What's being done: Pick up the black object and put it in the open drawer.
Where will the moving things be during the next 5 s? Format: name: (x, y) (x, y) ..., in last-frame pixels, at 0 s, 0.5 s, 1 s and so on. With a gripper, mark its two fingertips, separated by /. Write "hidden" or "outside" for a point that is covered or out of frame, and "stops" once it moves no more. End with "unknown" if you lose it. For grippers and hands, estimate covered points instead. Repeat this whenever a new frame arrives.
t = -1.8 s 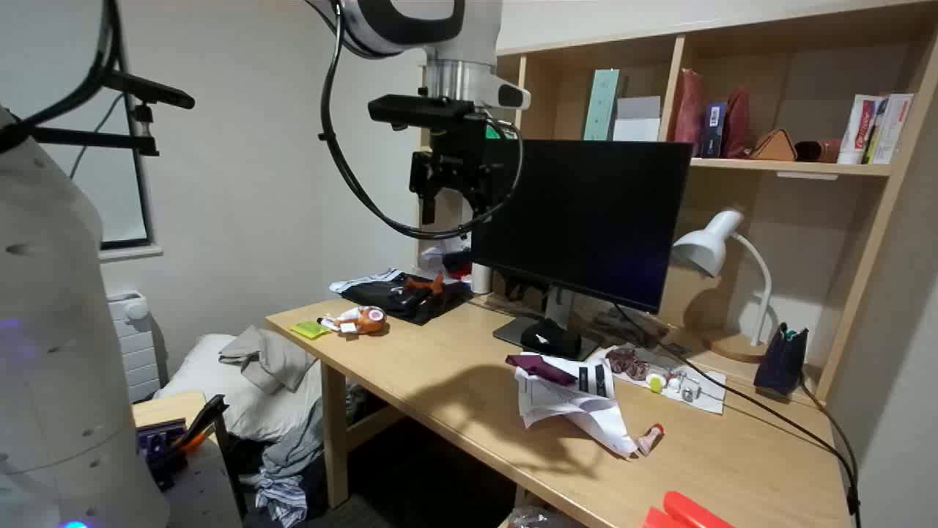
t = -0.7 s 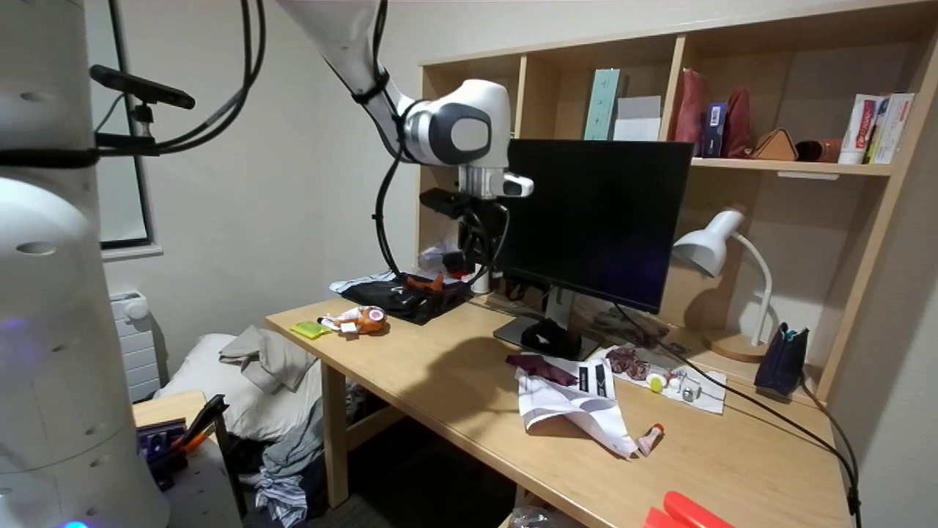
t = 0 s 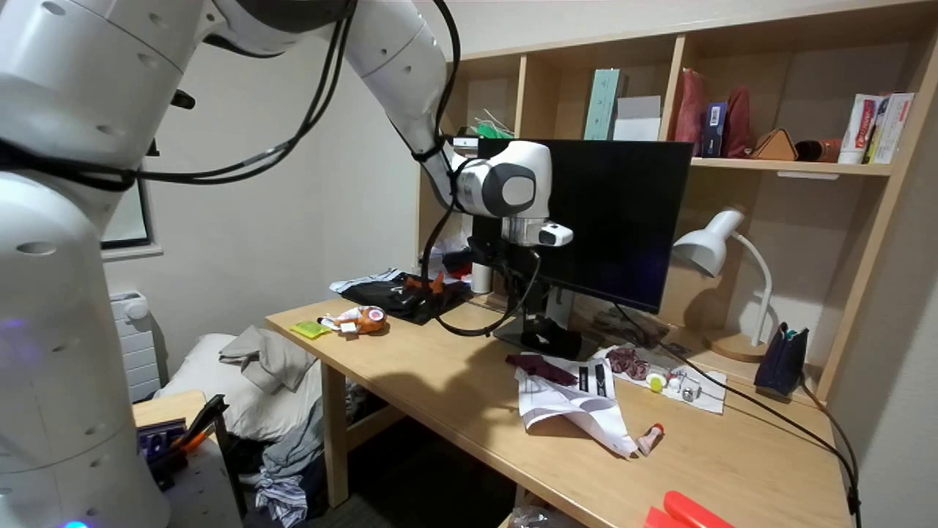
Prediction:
black cloth: (551, 339) (551, 339) (551, 339) (551, 339) (551, 340) (550, 340) (545, 341) (523, 317) (510, 321) (510, 384) (536, 482)
gripper: (527, 329)/(513, 313) (518, 333)/(520, 318) (515, 347)/(529, 331) (531, 342)/(549, 323) (539, 343)/(553, 327) (542, 340)/(548, 333) (538, 340)/(540, 338) (518, 319)/(520, 317) (493, 307)/(494, 306) (504, 377)/(508, 375) (525, 474)/(530, 473)

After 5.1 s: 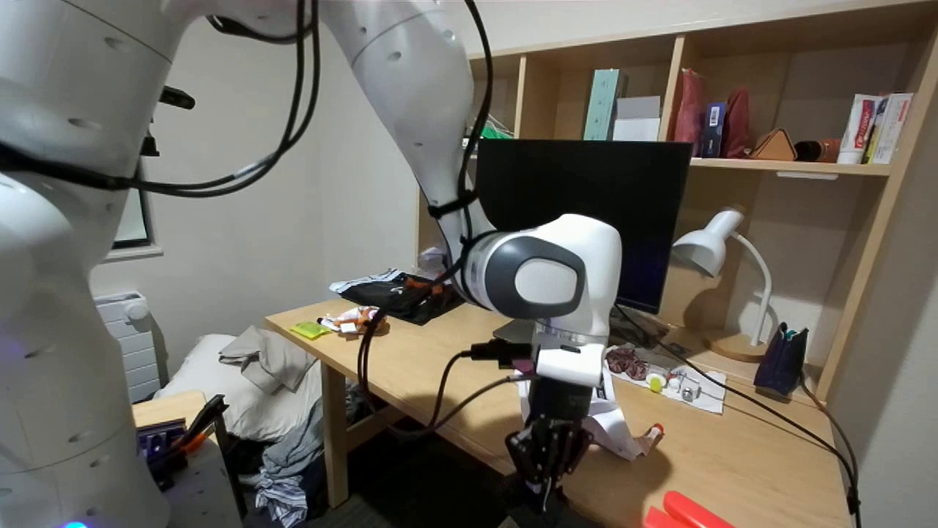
gripper: (536, 508)/(542, 506) outside outside outside outside outside outside (522, 462)/(553, 432) (501, 323)/(514, 301) (498, 328)/(506, 306) (457, 301)/(453, 282)

